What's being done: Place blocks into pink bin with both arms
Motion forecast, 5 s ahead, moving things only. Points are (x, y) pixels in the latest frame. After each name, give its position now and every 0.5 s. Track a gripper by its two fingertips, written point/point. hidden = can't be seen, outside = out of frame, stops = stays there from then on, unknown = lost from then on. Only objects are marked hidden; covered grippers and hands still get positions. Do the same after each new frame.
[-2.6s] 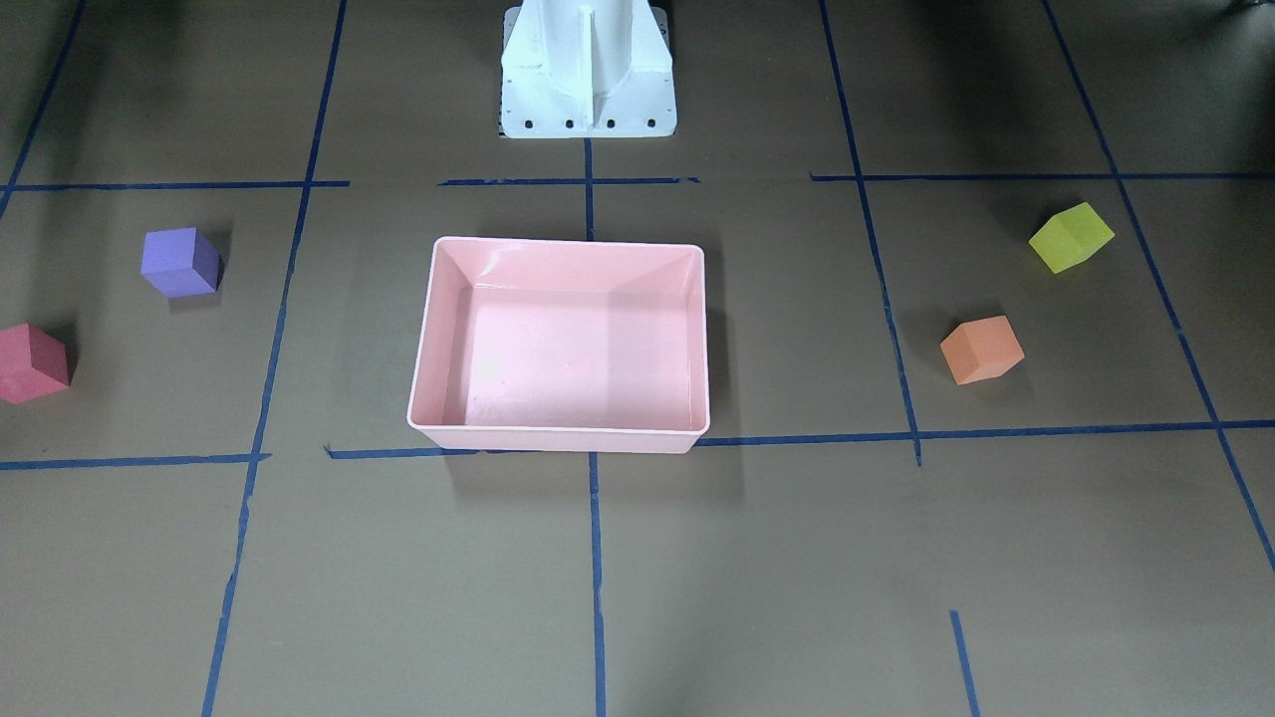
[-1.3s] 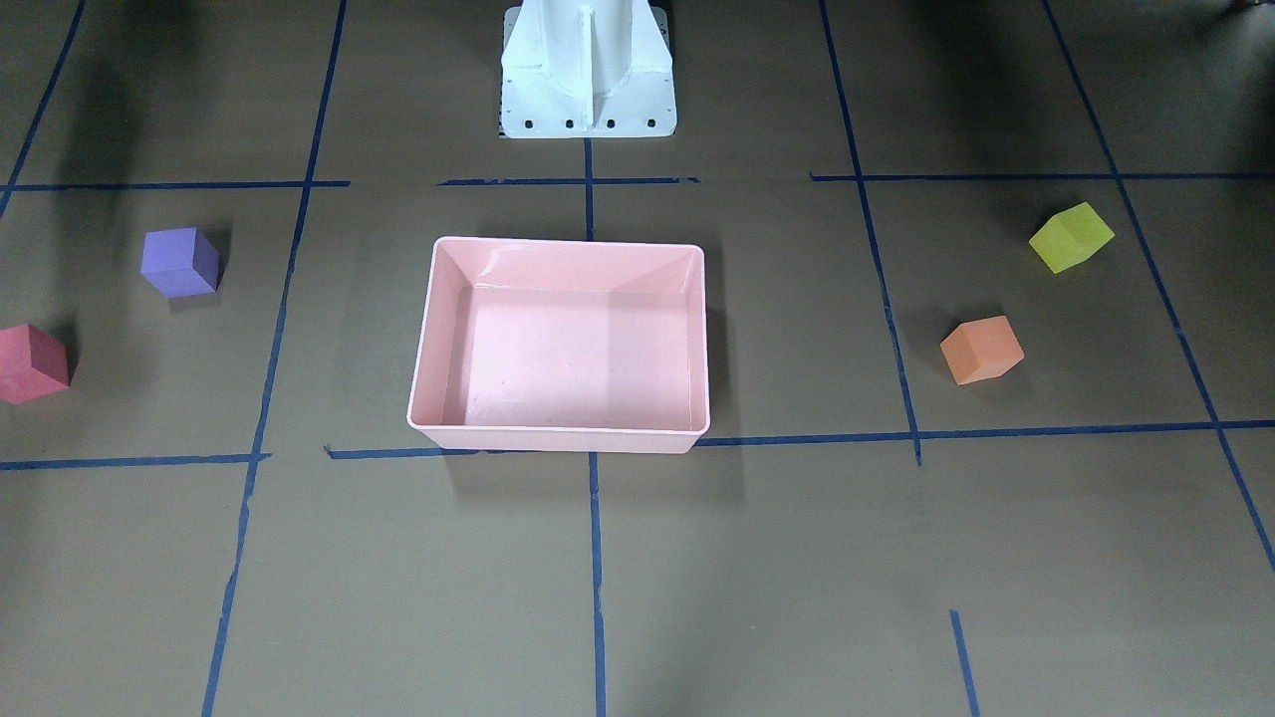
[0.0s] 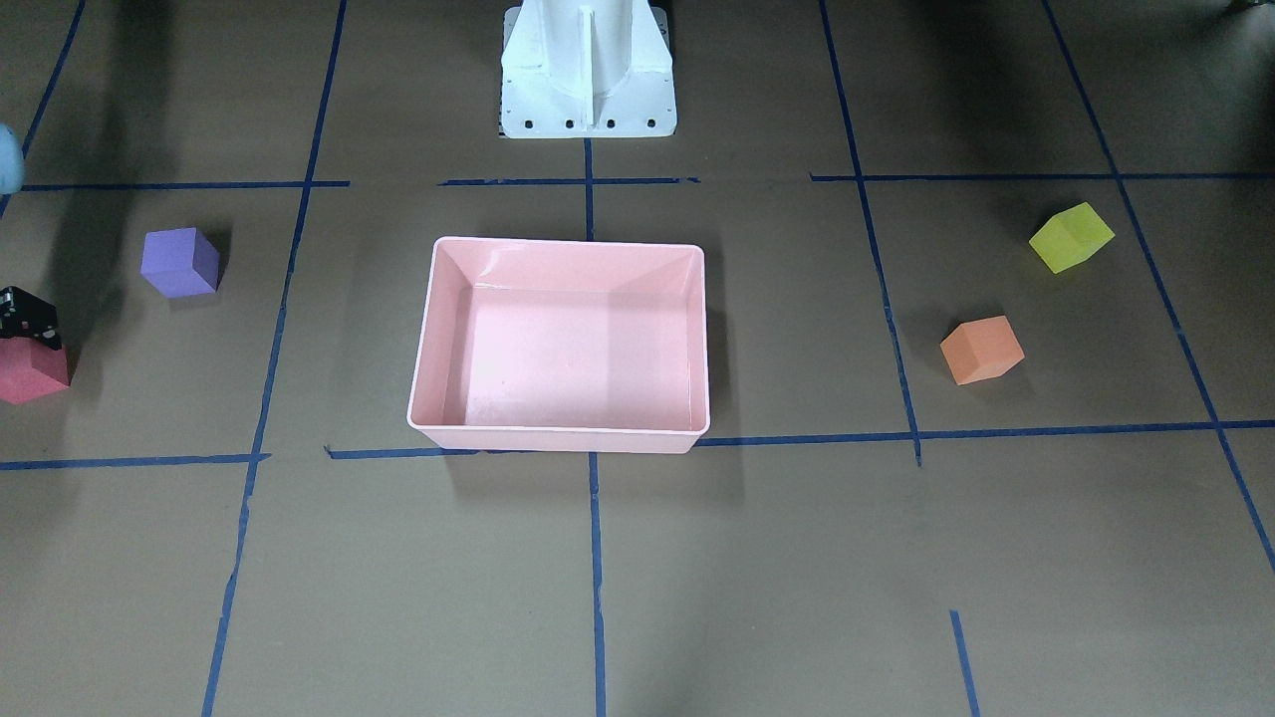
red block: (28, 364) (49, 376) (71, 387) (170, 379) (306, 361) (413, 347) (469, 339) (522, 331) stops
robot's left gripper: outside outside outside outside outside outside outside outside (1273, 289)/(1195, 270) (1166, 300)/(1099, 299) (1079, 316)/(1016, 325)
robot's right gripper: (54, 341)/outside (59, 356)/(6, 373) (87, 366)/(36, 383) (187, 387)/(136, 397) (358, 357)/(306, 360) (535, 331)/(486, 326) (579, 302)/(520, 294) (567, 269)/(492, 262) (451, 318)/(366, 321) (225, 367)/(125, 388) (1, 356)/outside

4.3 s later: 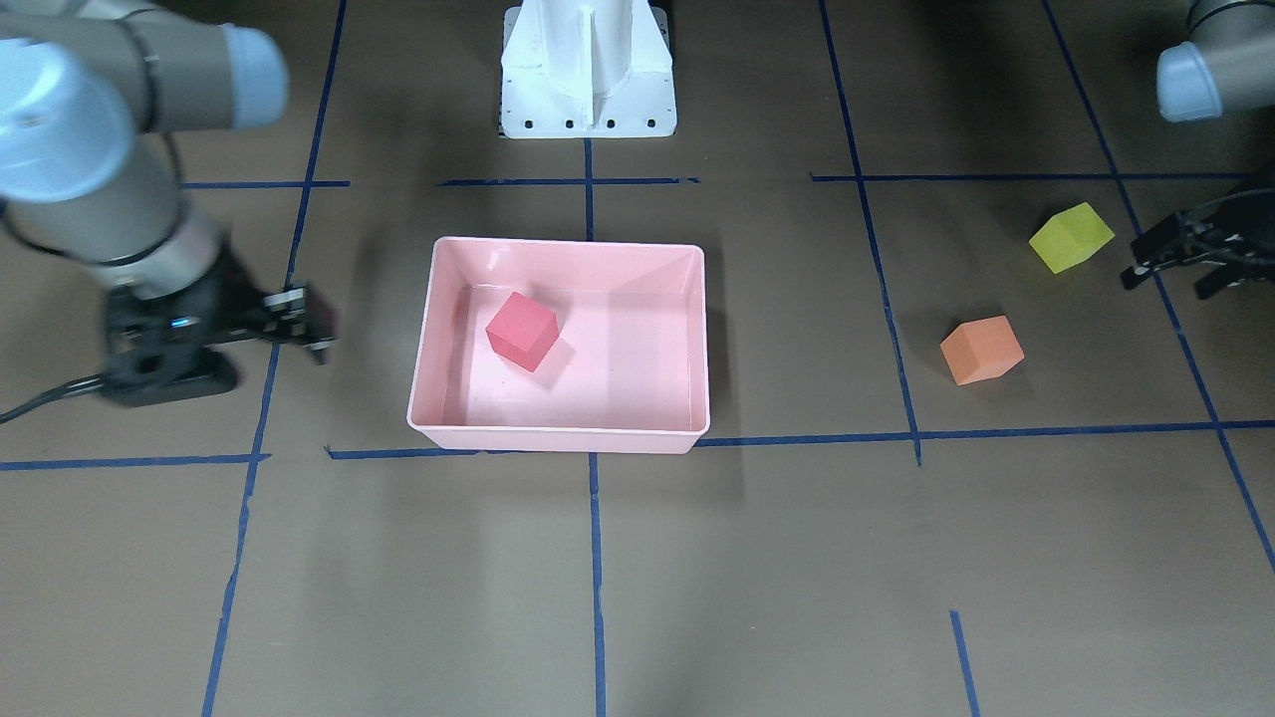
orange block: (982, 349) (982, 349) (982, 349) (981, 349) (949, 351) (917, 353) (850, 352) (678, 334) (627, 353) (626, 374) (626, 374)
robot's left gripper: (1199, 296)/(1129, 286) (1113, 310)/(1049, 317) (1039, 325)/(976, 334) (1013, 336)/(951, 345) (996, 344)/(943, 352) (963, 350)/(921, 354) (868, 342)/(819, 345) (687, 325)/(635, 322) (631, 310)/(566, 305) stops
robot's right gripper: (326, 352)/(233, 365) (76, 368)/outside outside outside outside outside outside outside outside (112, 256)/(30, 271) (199, 254)/(125, 265)

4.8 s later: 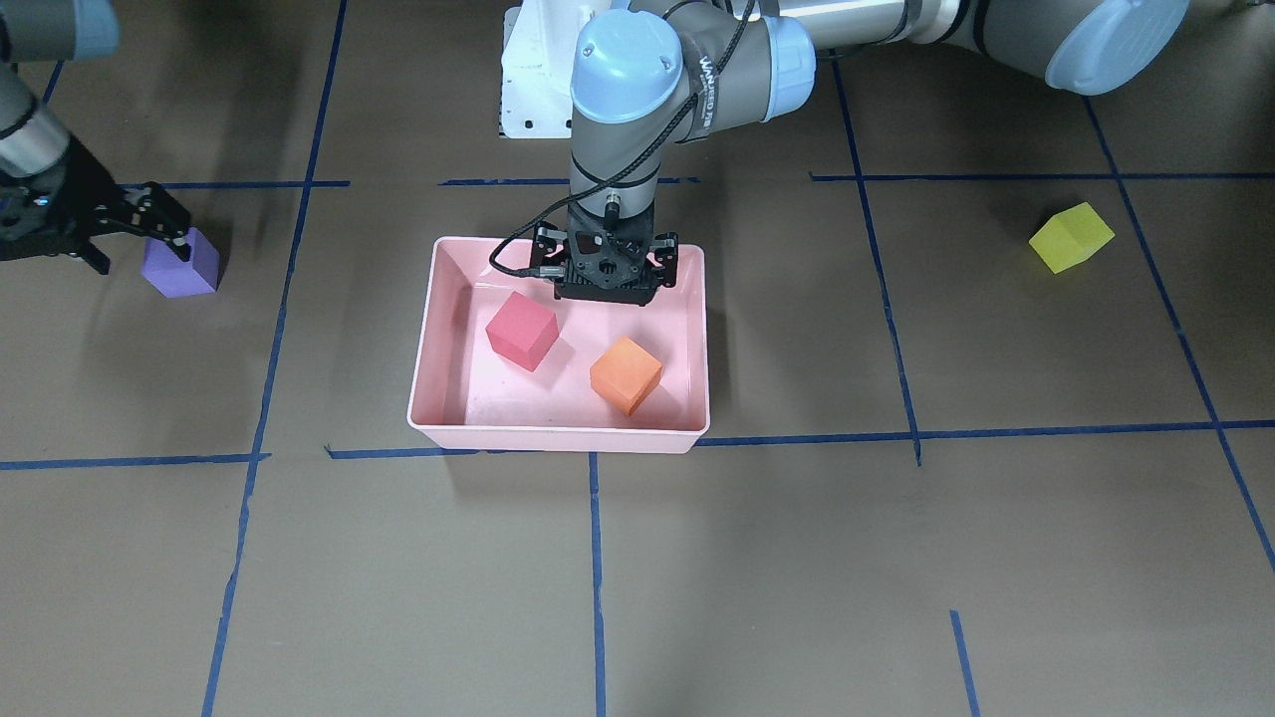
purple block: (179, 261) (179, 261) (183, 258) (193, 251) (235, 254) (335, 275) (436, 296) (489, 330) (466, 384) stops
robot's left gripper: (636, 305)/(559, 298) (641, 307)/(564, 300) (645, 308)/(569, 302) (667, 318)/(591, 312) (792, 353)/(716, 335) (989, 338)/(911, 307) (1062, 279)/(986, 247) (1076, 257)/(1005, 224) (1081, 253)/(1011, 220) (1110, 246)/(1042, 209) (1128, 251)/(1064, 214)
robot's right gripper: (179, 255)/(103, 267) (204, 252)/(131, 262) (207, 251)/(141, 260) (211, 249)/(164, 256) (235, 236)/(188, 245) (326, 239)/(274, 240) (450, 257)/(398, 247) (538, 325)/(485, 310) (543, 341)/(468, 321) (474, 347)/(394, 334) (379, 333)/(294, 331)

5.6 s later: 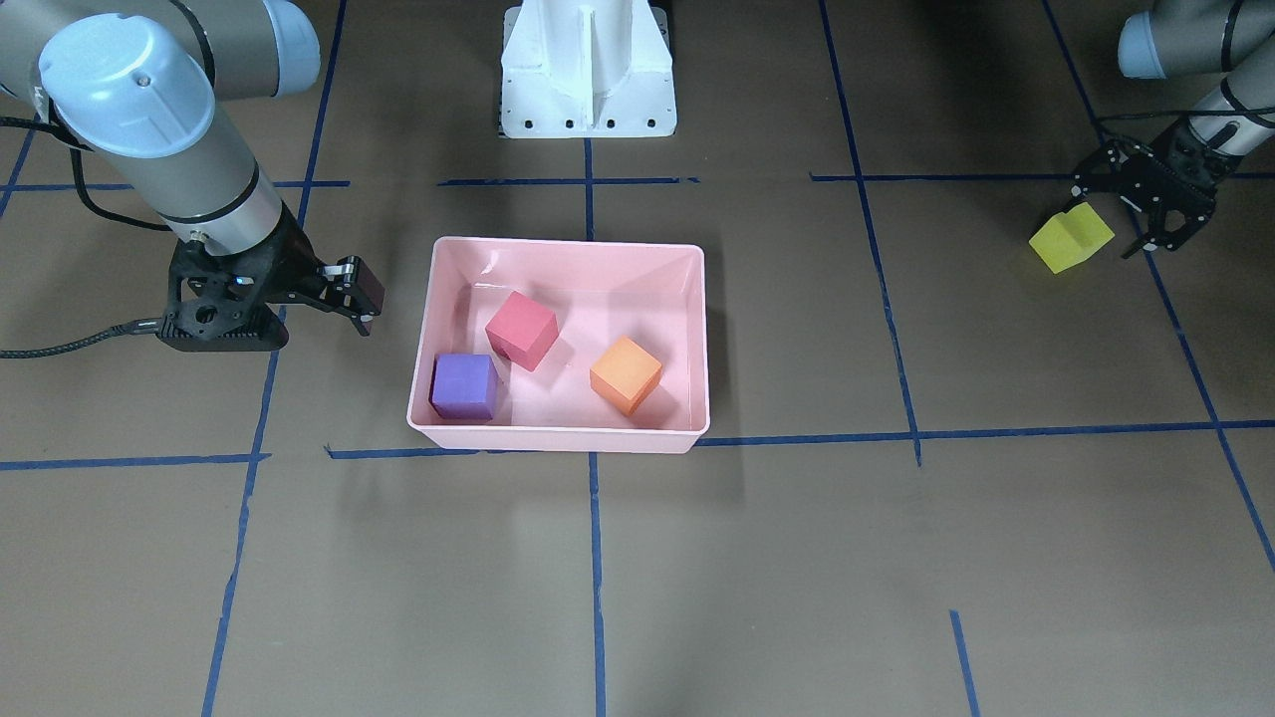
yellow block: (1070, 237) (1070, 237) (1070, 237) (1068, 238) (1064, 239) (1060, 240) (1030, 248) (954, 266) (879, 284) (796, 296) (702, 300)
robot's left gripper: (1123, 256)/(1068, 215) (1123, 251)/(1071, 207) (1119, 252)/(1068, 208) (1109, 253)/(1061, 210) (1091, 257)/(1047, 213) (1065, 254)/(1038, 225) (1074, 275)/(1042, 246) (1073, 310)/(1026, 283) (902, 303)/(848, 291) (687, 274)/(635, 271) (619, 261)/(543, 260)
robot's right gripper: (361, 326)/(275, 326) (360, 326)/(273, 326) (358, 326)/(272, 326) (355, 327)/(269, 326) (353, 327)/(268, 326) (352, 327)/(267, 326) (346, 328)/(260, 330) (318, 329)/(229, 337) (178, 323)/(84, 345) outside outside

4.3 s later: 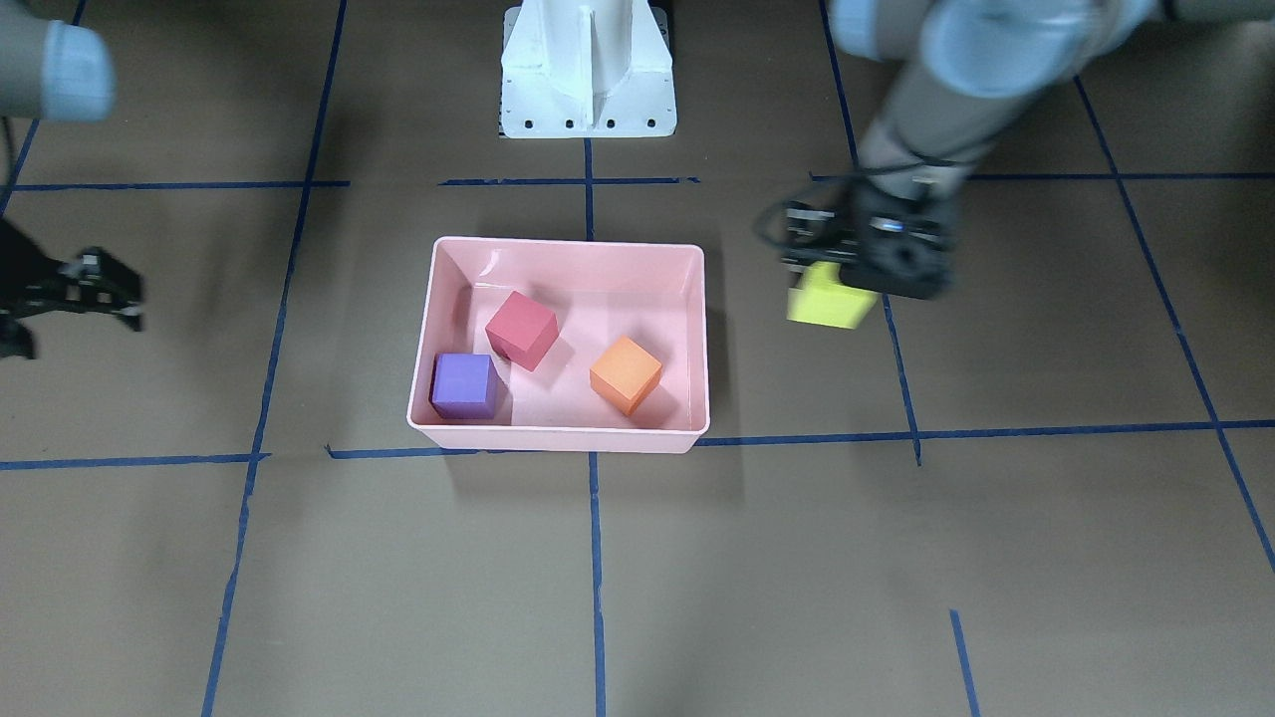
yellow block: (833, 295) (739, 298) (645, 302) (616, 303) stops
robot's left gripper: (759, 281)/(707, 275) (621, 266)/(560, 265) (630, 262)/(551, 259) (773, 305)/(694, 292) (1032, 361)/(946, 336) outside/(1222, 291) outside outside stops
robot's right gripper: (56, 312)/outside outside outside outside outside stops

